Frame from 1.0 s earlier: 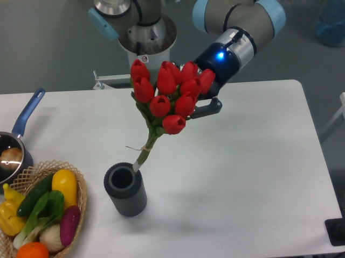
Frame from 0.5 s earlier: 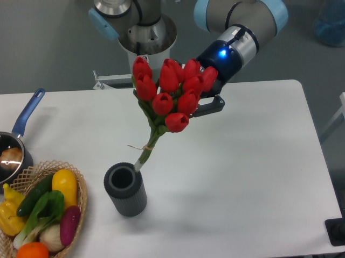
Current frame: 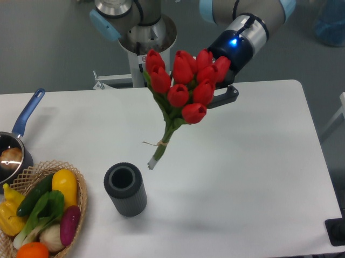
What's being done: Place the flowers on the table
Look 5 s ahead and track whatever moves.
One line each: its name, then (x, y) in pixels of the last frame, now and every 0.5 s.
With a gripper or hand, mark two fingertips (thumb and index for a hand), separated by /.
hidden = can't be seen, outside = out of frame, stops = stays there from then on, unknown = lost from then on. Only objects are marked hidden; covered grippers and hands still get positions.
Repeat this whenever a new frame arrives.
red tulip bouquet: (183, 92) (198, 97) (201, 100) (197, 109) (194, 118) (195, 130) (195, 144) (199, 152) (200, 154) (199, 155) (196, 160)
dark gray ribbed vase: (125, 190) (125, 190) (125, 190) (125, 190) (125, 190) (125, 190) (124, 185) (114, 172) (109, 167) stops
human hand: outside outside outside outside outside outside (111, 217)/(139, 205) (109, 229)/(121, 215) outside outside outside
gripper: (184, 113)/(173, 105) (203, 117)/(193, 111) (210, 117)/(197, 112) (209, 123)/(198, 119) (207, 121)/(198, 116) (215, 126)/(208, 120) (209, 144)/(204, 137) (209, 152)/(204, 144) (217, 150)/(212, 143) (210, 153)/(205, 145) (212, 157)/(203, 143)

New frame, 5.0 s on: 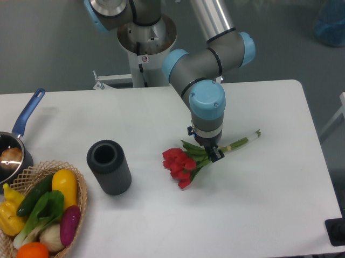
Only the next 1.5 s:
gripper: (212, 157)/(203, 143) (221, 160)/(205, 137) (225, 166)/(204, 146) (229, 168)/(207, 147)

